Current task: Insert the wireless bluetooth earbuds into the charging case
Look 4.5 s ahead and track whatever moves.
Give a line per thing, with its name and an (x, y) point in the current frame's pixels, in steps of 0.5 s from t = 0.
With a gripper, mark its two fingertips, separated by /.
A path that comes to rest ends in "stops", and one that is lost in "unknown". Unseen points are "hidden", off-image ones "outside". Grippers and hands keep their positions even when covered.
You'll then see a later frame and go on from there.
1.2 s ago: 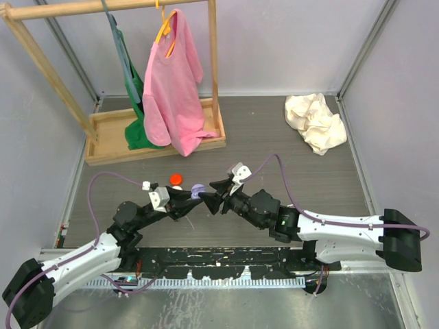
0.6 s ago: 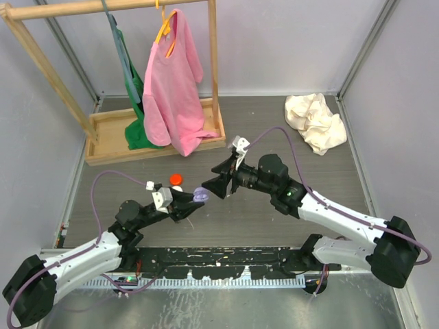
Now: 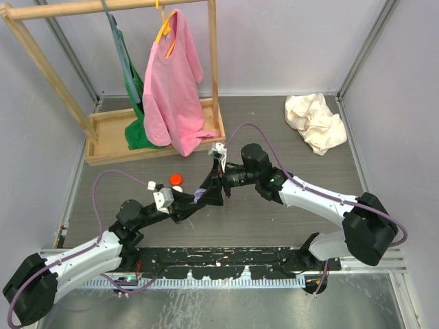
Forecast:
purple earbud charging case: (200, 196) (201, 196) (202, 195) (200, 183) (194, 183) hidden hidden (188, 185) stops
robot's left gripper: (202, 198)/(204, 203) (203, 198)/(205, 203) (202, 195)/(205, 200) (198, 182)/(201, 184) (193, 186)/(197, 186) (188, 186)/(192, 184) (187, 186)/(193, 184) (178, 186)/(191, 182) (157, 185)/(178, 178) (123, 191)/(144, 186)
robot's right gripper: (198, 202)/(200, 188) (200, 205)/(201, 192) (203, 204)/(205, 189) (218, 182)/(230, 170) (234, 181)/(250, 171) (238, 180)/(254, 172) (239, 180)/(255, 171) (244, 180)/(261, 172) (262, 172)/(285, 167) (278, 171)/(305, 170)

